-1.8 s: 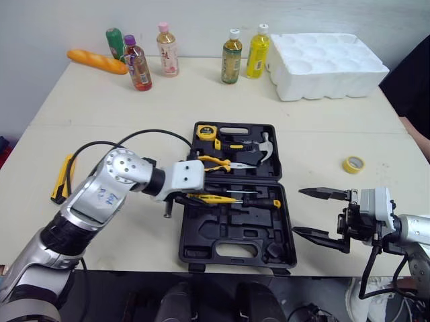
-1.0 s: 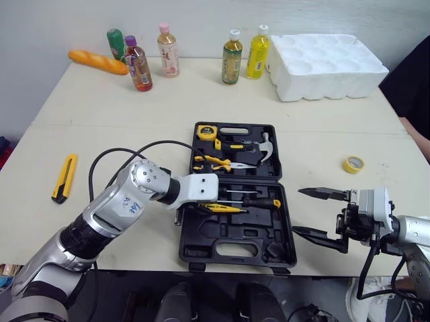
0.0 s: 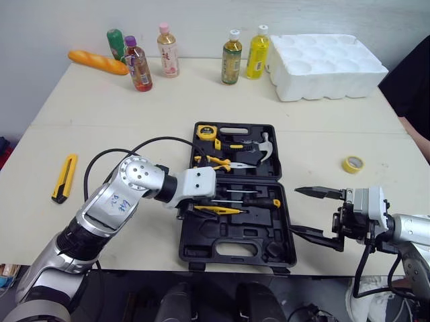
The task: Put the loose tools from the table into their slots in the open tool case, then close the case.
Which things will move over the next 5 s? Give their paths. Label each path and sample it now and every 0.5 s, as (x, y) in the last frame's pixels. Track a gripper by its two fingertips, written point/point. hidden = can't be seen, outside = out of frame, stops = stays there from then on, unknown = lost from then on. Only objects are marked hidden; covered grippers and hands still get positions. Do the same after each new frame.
yellow utility knife: (64, 178) (64, 178) (64, 178) (64, 178) (66, 181) (66, 181) (62, 184) (59, 187) stops
left gripper: (219, 200)/(219, 217) (221, 203)/(221, 215) (224, 206)/(222, 212) (224, 208)/(222, 212) (219, 208)/(218, 212) (223, 209)/(221, 213) (127, 197)/(143, 208) (32, 184)/(64, 203) (9, 205)/(20, 220) (10, 208)/(31, 215) (26, 194)/(58, 194)
right gripper: (294, 189)/(288, 227) (295, 188)/(288, 225) (295, 188)/(288, 224) (293, 188)/(286, 225) (294, 188)/(286, 225) (300, 187)/(292, 223) (365, 191)/(351, 220) (429, 196)/(409, 217) (429, 204)/(420, 225) (394, 184)/(378, 209) (316, 166)/(302, 198)

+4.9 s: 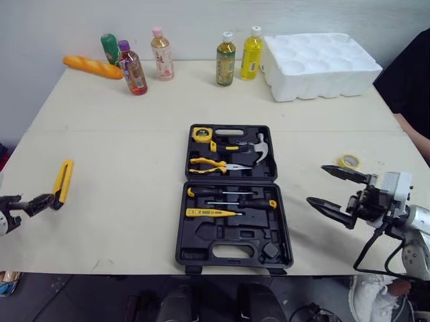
yellow utility knife: (59, 187) (58, 185) (58, 185) (63, 180) (98, 181) (173, 202) (238, 222) (237, 226) (236, 230) stops
left gripper: (23, 196)/(56, 195) (40, 188)/(68, 189) (54, 184)/(74, 186) (64, 179)/(74, 182) (98, 180)/(103, 186) (171, 197)/(171, 210) (232, 213)/(228, 232) (232, 218)/(229, 235) (233, 219)/(229, 242) (237, 206)/(229, 240) (240, 213)/(234, 230)
right gripper: (321, 166)/(306, 199) (298, 162)/(285, 198) (283, 159)/(271, 196) (283, 160)/(271, 196) (288, 168)/(276, 204) (297, 181)/(286, 218) (308, 195)/(297, 232) (312, 197)/(302, 236) (316, 199)/(306, 239) (318, 199)/(307, 238) (324, 200)/(312, 237)

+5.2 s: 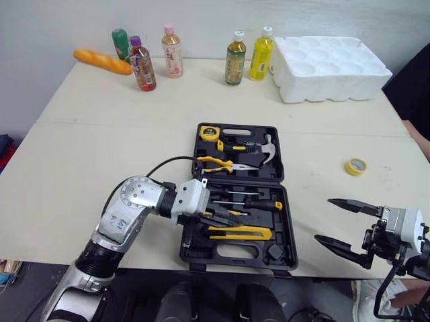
yellow tape roll: (356, 167) (356, 167) (355, 167) (352, 167) (352, 167) (352, 167) (350, 165) (349, 163) stops
left gripper: (241, 221)/(239, 226) (239, 233)/(237, 237) (238, 233)/(236, 237) (234, 234)/(232, 238) (232, 234)/(230, 238) (183, 187)/(191, 208) (93, 180)/(116, 198) (74, 177)/(101, 193) (121, 159)/(143, 182) (168, 150)/(183, 182) (204, 157)/(214, 194)
right gripper: (327, 200)/(314, 236) (328, 201)/(315, 237) (327, 203)/(314, 239) (326, 202)/(314, 239) (325, 202)/(313, 238) (400, 192)/(378, 216) outside outside outside (384, 168)/(363, 189) (361, 155)/(347, 175)

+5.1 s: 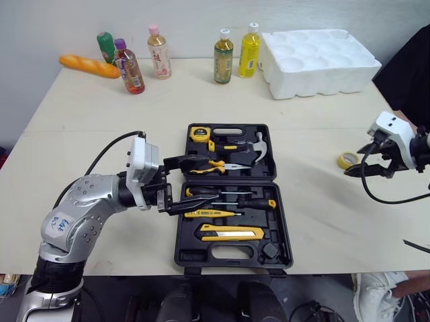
yellow tape roll: (348, 160) (350, 161) (349, 161) (346, 161) (337, 162) (306, 180) (273, 243) (272, 250) stops
left gripper: (211, 159)/(220, 197) (211, 160)/(220, 197) (211, 161)/(220, 198) (211, 163)/(220, 201) (212, 166)/(219, 205) (211, 181)/(214, 222) (215, 194)/(212, 236) (208, 202)/(210, 246) (208, 200)/(210, 244) (207, 199)/(210, 242) (204, 201)/(205, 244)
right gripper: (356, 152)/(343, 172) (347, 154)/(334, 174) (343, 154)/(331, 177) (340, 155)/(329, 176) (338, 157)/(331, 169) (307, 178)/(304, 190) (276, 242)/(276, 258) (274, 248)/(275, 264) (275, 245)/(275, 264) (270, 248)/(284, 269) (267, 246)/(276, 263)

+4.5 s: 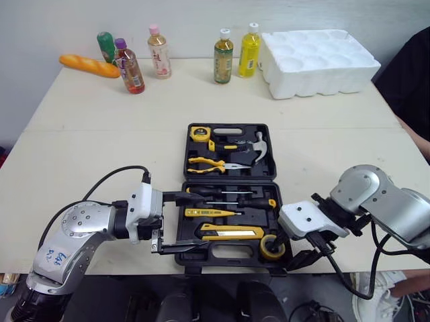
left gripper: (207, 199)/(210, 242) (204, 201)/(205, 244) (201, 203)/(200, 246) (198, 205)/(196, 248) (193, 196)/(192, 227) (188, 188)/(188, 205) (183, 180)/(184, 184) (184, 180)/(185, 184) (165, 174)/(174, 182) (156, 157)/(175, 165) (174, 154)/(187, 160)
right gripper: (270, 248)/(284, 269) (267, 246)/(276, 263) (263, 245)/(268, 256) (259, 244)/(261, 250) (264, 222)/(265, 228) (268, 201)/(270, 206) (273, 179)/(275, 184) (271, 178)/(273, 182) (285, 173)/(278, 182) (289, 153)/(280, 161) (272, 151)/(268, 156)

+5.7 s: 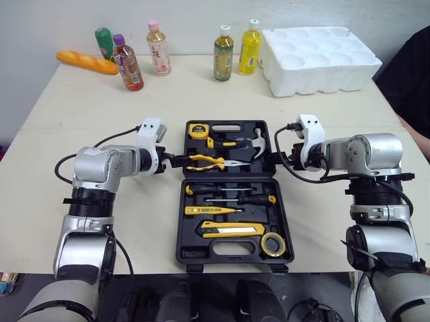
yellow voltage tester pen: (212, 211) (213, 209) (214, 203) (209, 188) (202, 177) hidden hidden hidden hidden hidden hidden
yellow utility knife: (230, 230) (231, 228) (233, 220) (225, 204) (216, 195) hidden hidden hidden hidden hidden hidden
yellow tape roll: (273, 245) (274, 242) (276, 233) (265, 218) (251, 211) hidden hidden hidden hidden hidden hidden
black plastic tool case: (234, 196) (235, 193) (236, 184) (231, 171) (225, 169) (226, 191) (227, 196) (228, 196) (229, 196) (235, 195) (238, 194)
left gripper: (188, 157)/(193, 162) (190, 157)/(194, 161) (192, 153)/(195, 158) (186, 143)/(188, 148) (171, 141)/(176, 148) (133, 163)/(150, 184) (142, 171)/(152, 185) (165, 171)/(166, 175) (184, 156)/(186, 160) stops
right gripper: (265, 155)/(261, 159) (266, 152)/(263, 157) (268, 147)/(266, 153) (274, 146)/(270, 151) (281, 152)/(276, 158) (298, 180)/(291, 194) (292, 212)/(288, 222) (280, 239)/(279, 244) (266, 241)/(264, 246) (267, 234)/(265, 239) (267, 229)/(266, 234)

